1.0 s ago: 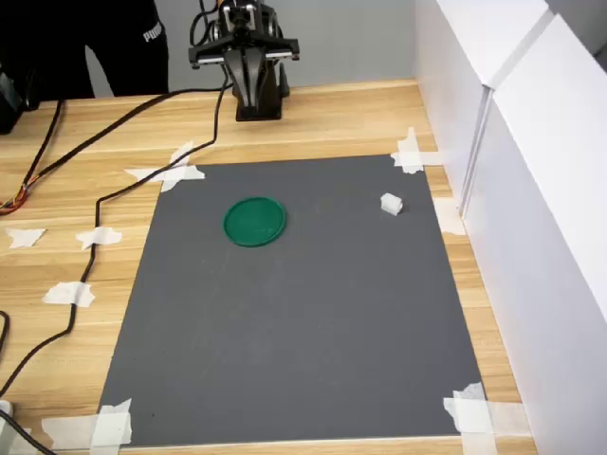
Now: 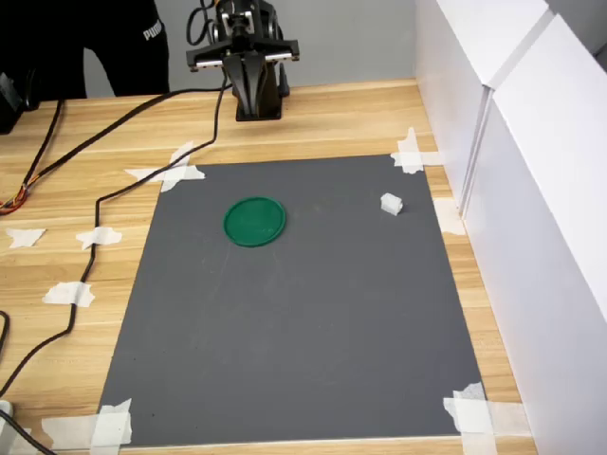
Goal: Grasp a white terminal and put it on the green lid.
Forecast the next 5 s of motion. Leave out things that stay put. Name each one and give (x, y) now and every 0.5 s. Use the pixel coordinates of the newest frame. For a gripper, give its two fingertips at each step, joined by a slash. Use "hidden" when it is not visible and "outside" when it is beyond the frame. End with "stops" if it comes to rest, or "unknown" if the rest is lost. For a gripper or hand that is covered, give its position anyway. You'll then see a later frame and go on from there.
white terminal: (392, 204) (392, 204) (392, 204) (392, 204) (392, 204) (392, 204) (392, 204) (392, 204) (392, 205) (367, 197) (289, 194)
gripper: (254, 118)/(254, 118) (281, 113)/(281, 113) (323, 121)/(321, 122) (367, 116)/(345, 142) (397, 112)/(377, 142) (409, 147)/(390, 177) (408, 181)/(390, 211) (403, 191)/(385, 219) (396, 202)/(392, 208) (377, 194)/(374, 198) (280, 193)/(274, 197)

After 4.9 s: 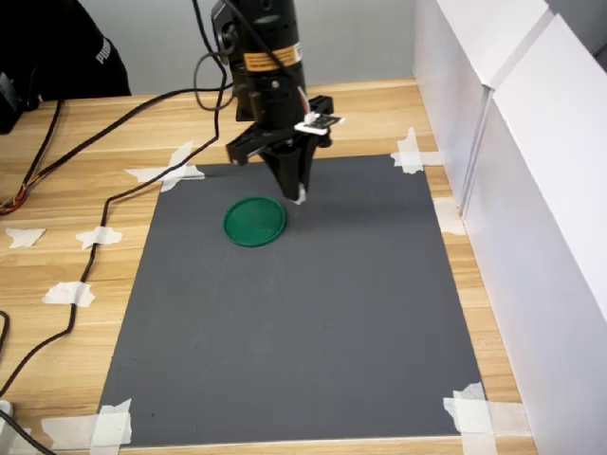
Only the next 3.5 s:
white terminal: (296, 192) (259, 200) (260, 208) (255, 209) stops
gripper: (296, 192)/(291, 196) (261, 199)/(256, 202) (264, 208)/(259, 212) (261, 205)/(246, 217) (272, 188)/(242, 204) (256, 103)/(252, 104) (233, 49)/(233, 49) (228, 58)/(228, 58)

